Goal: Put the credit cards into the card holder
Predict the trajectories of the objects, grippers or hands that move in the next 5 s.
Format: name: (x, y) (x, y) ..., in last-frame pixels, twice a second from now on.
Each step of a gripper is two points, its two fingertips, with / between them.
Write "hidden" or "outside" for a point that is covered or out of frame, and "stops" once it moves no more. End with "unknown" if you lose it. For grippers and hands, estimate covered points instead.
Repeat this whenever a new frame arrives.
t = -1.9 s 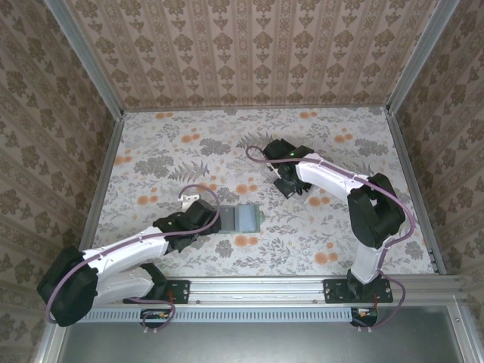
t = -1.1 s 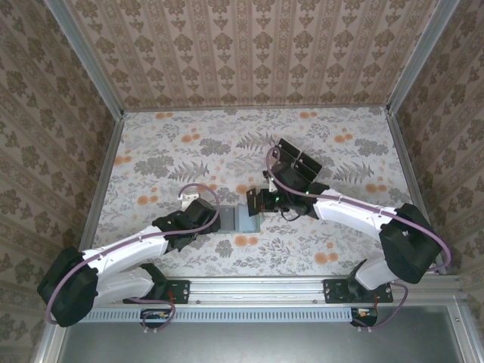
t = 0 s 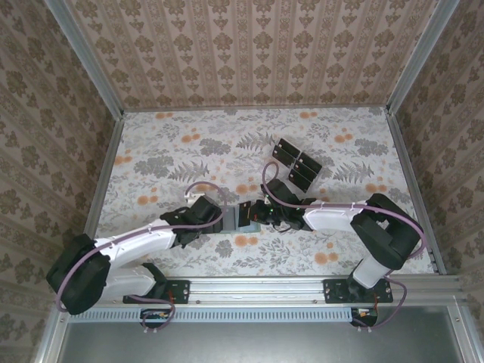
black credit card: (244, 214) (244, 214) (244, 214) (241, 209) (239, 207) (240, 210) (238, 212) (239, 216) (238, 218) (234, 219) (231, 219)
robot's right gripper: (250, 214)/(250, 214) (249, 215)/(249, 215) (250, 214)/(250, 214) (247, 209)/(247, 209) (245, 209)/(245, 209) (245, 212)/(245, 212) (243, 215)/(243, 215) (246, 218)/(246, 218) (244, 221)/(244, 221) (240, 220)/(240, 220) (235, 220)/(235, 220)

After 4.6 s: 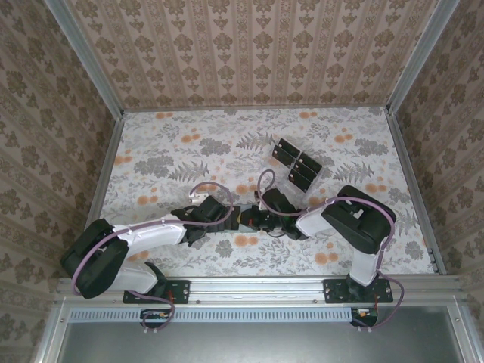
robot's left gripper: (190, 219)/(217, 217) (188, 221)/(215, 219) (180, 224)/(207, 222) (183, 224)/(209, 221) (184, 224)/(210, 221) (182, 224)/(209, 221) (177, 221)/(204, 216) stops
robot's right gripper: (239, 220)/(239, 220) (235, 221)/(235, 221) (235, 221)/(235, 221) (232, 220)/(232, 220) (230, 220)/(231, 220) (228, 214)/(237, 216) (237, 213)/(244, 213) (239, 208)/(240, 208) (234, 219)/(234, 219) (233, 221)/(233, 221) (232, 223)/(232, 223)

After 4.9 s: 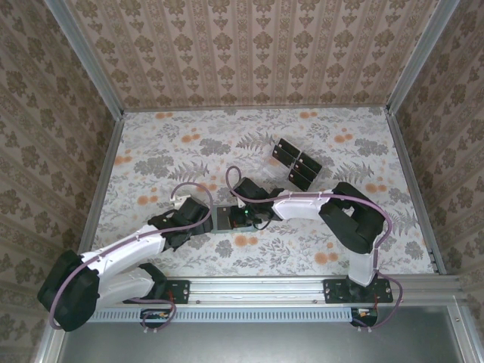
robot's left gripper: (177, 223)/(204, 219) (178, 223)/(205, 219) (183, 222)/(209, 219) (183, 223)/(210, 220) (195, 222)/(221, 221) (206, 218)/(232, 218) (206, 219)/(233, 220) (203, 221)/(230, 222) (200, 223)/(227, 222) stops
robot's right gripper: (232, 223)/(232, 223) (231, 206)/(239, 204) (237, 207)/(245, 204) (242, 213)/(251, 210) (236, 209)/(245, 209) (232, 207)/(241, 209) (232, 207)/(241, 209) (232, 207)/(241, 209) (239, 205)/(249, 207) (242, 212)/(252, 215) (240, 212)/(250, 215)

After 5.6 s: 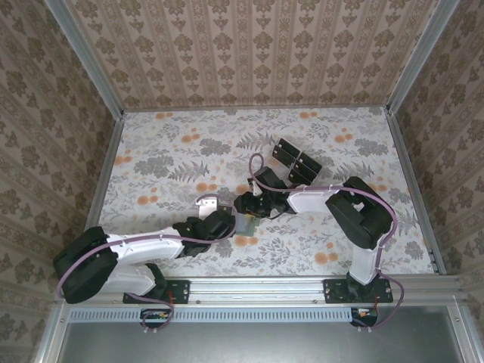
robot's left gripper: (201, 219)/(228, 218) (200, 223)/(227, 222) (199, 224)/(226, 221) (199, 224)/(225, 221) (196, 219)/(223, 218) (194, 220)/(221, 220) (193, 223)/(219, 222) (192, 223)/(219, 221) (192, 223)/(219, 221) (191, 223)/(218, 221) (178, 219)/(205, 214)
robot's right gripper: (234, 210)/(243, 212) (236, 206)/(245, 208) (237, 211)/(247, 213) (235, 213)/(245, 216) (228, 211)/(237, 214) (226, 211)/(235, 213) (227, 209)/(236, 211) (230, 211)/(240, 214) (231, 214)/(240, 217) (225, 211)/(235, 213) (211, 207)/(220, 209)

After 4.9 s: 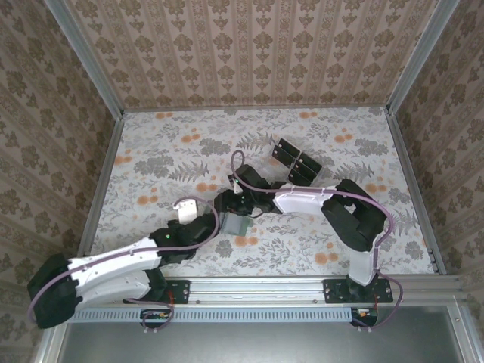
black credit card: (215, 219) (215, 219) (215, 220) (217, 216) (222, 211) stops
green card holder with clear sleeves: (225, 221) (225, 221) (225, 221) (228, 218) (232, 211) stops
robot's left gripper: (183, 219)/(210, 214) (165, 225)/(192, 217) (163, 228)/(190, 220) (165, 225)/(192, 218) (167, 225)/(195, 218) (173, 205)/(201, 200) (180, 201)/(207, 197) (182, 199)/(209, 195) stops
robot's right gripper: (215, 208)/(225, 210) (202, 208)/(212, 210) (207, 212)/(217, 213) (220, 229)/(230, 230) (231, 216)/(242, 217) (274, 174)/(285, 173) (293, 179)/(304, 175) (295, 181)/(304, 177) (294, 180)/(302, 176) (296, 175)/(305, 170) (295, 176)/(304, 172)

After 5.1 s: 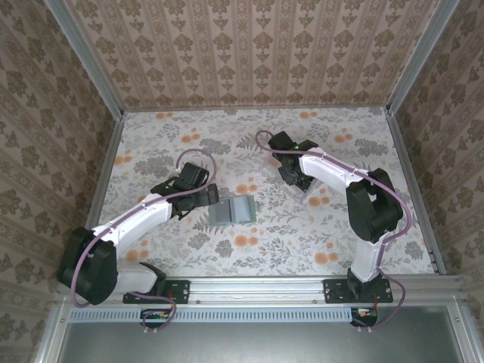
black credit card: (299, 180) (297, 180) (289, 177) (282, 172) (264, 176) (239, 196) (236, 202) (239, 204) stops
robot's left gripper: (184, 198)/(211, 193) (184, 197)/(211, 193) (184, 198)/(211, 193) (185, 198)/(211, 193) (185, 200)/(212, 197) (185, 204)/(211, 201) (189, 206)/(215, 205) (193, 208)/(219, 208) stops
robot's right gripper: (295, 177)/(303, 173) (295, 178)/(300, 175) (296, 178)/(298, 177) (294, 168)/(294, 168) (256, 182)/(256, 182) (236, 195)/(236, 195) (244, 202)/(244, 202) stops

